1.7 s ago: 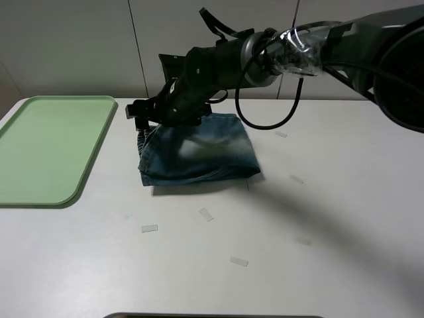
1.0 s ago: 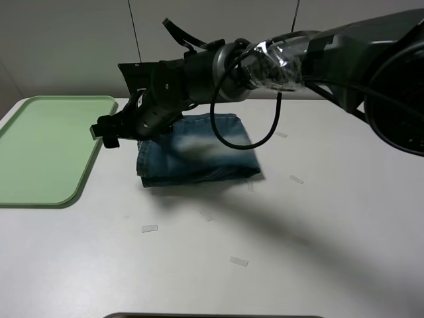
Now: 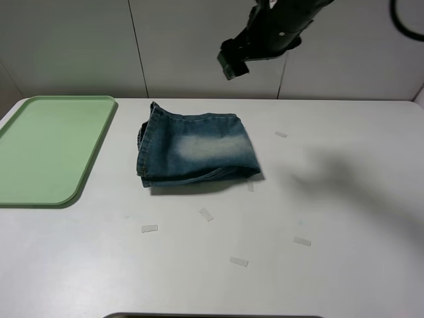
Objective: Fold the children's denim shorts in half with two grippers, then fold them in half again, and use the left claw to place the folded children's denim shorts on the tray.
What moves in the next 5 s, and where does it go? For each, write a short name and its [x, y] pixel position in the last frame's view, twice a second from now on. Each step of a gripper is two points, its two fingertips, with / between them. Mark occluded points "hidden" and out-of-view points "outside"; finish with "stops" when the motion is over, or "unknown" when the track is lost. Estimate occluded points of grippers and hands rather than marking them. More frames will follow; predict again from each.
right gripper: [242, 73]/[228, 78] [313, 83]/[305, 81] [384, 92]/[382, 85] [407, 142]/[407, 132] [411, 177]/[410, 167] [411, 180]/[410, 170] [413, 180]/[413, 170] [413, 182]/[412, 172] outside outside outside

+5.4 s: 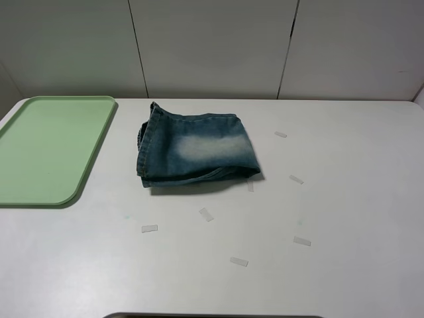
left gripper: outside outside outside outside outside outside outside outside outside [72, 113]/[72, 120] [86, 124]/[86, 130]

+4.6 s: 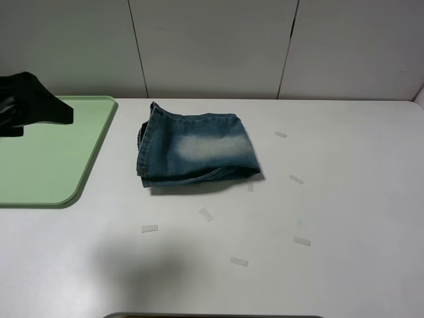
left gripper: [72, 113]/[72, 120] [91, 129]/[91, 135] [111, 144]/[110, 149] [128, 151]/[127, 156] [135, 128]/[134, 133] [147, 136]/[144, 141] [155, 140]/[150, 148] [161, 142]/[154, 153] [169, 134]/[158, 150] [167, 131]/[156, 146] [163, 138]/[152, 149]

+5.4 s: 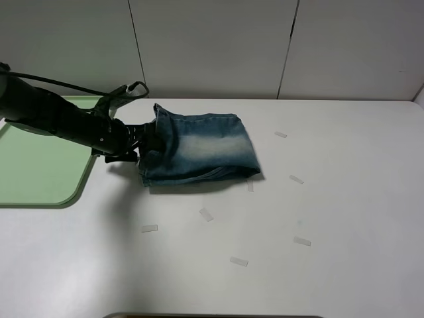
denim shorts: [198, 148] [200, 149] [200, 150] [169, 151] [119, 146] [73, 141] [48, 139] [44, 141] stops
left gripper: [164, 145]/[157, 154] [166, 145]/[163, 153] [164, 147]/[162, 153] [138, 139]/[135, 144] [94, 131]/[92, 135] [49, 127]/[46, 131] [23, 127]/[20, 131] [24, 130]/[19, 134] [32, 121]/[26, 127] [45, 107]/[38, 113] [60, 110]/[50, 116]

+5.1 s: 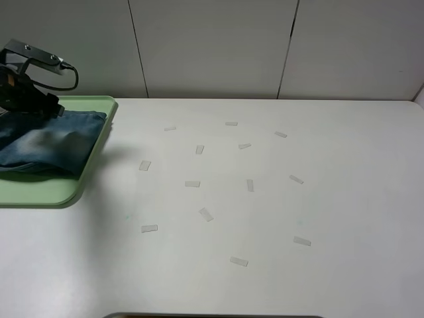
left gripper: [62, 110]/[52, 117] [42, 120]/[33, 126] [19, 117]/[12, 126] [9, 100]/[3, 114] outside outside outside outside outside outside outside

